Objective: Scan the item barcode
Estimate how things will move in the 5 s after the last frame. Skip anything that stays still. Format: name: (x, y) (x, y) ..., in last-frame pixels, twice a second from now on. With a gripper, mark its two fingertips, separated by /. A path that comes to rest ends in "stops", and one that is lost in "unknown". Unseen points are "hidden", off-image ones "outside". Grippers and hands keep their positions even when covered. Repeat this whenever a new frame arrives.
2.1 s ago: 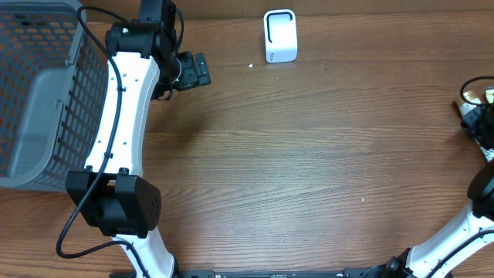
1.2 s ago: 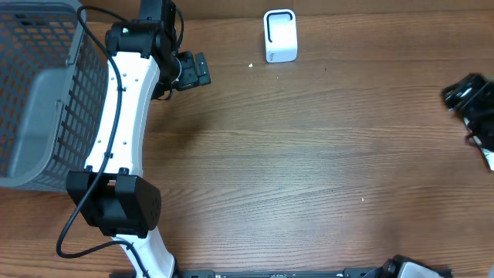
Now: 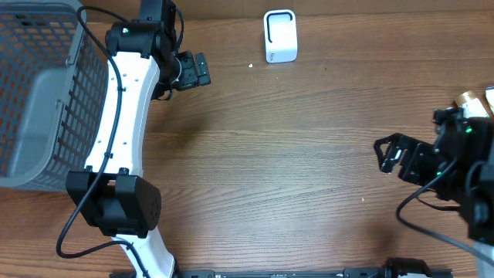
robot's left gripper: (166, 93)/(204, 81) (166, 93)/(204, 81) (166, 93)/(204, 81) (166, 93)/(204, 81) (166, 93)/(204, 81) (166, 93)/(204, 81) (166, 93)/(204, 81) (166, 93)/(204, 81) (166, 93)/(204, 81) (166, 99)/(204, 87) (155, 86)/(198, 76)
robot's right gripper: (376, 144)/(415, 156) (359, 156)/(397, 152) (367, 159)/(407, 155) (367, 158)/(407, 153) stops

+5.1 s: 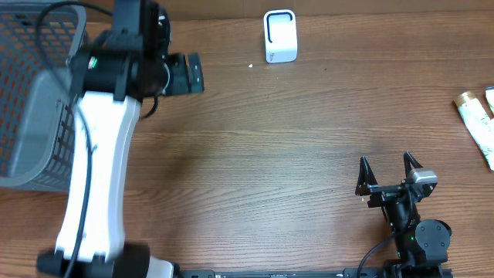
robot's left gripper: (153, 85)/(198, 79) (150, 120)/(196, 124) (149, 159)/(193, 165) (145, 165)/(188, 167) (133, 163)/(176, 161) (128, 158)/(172, 155) (130, 157)/(174, 154) (138, 165)/(179, 162) stops

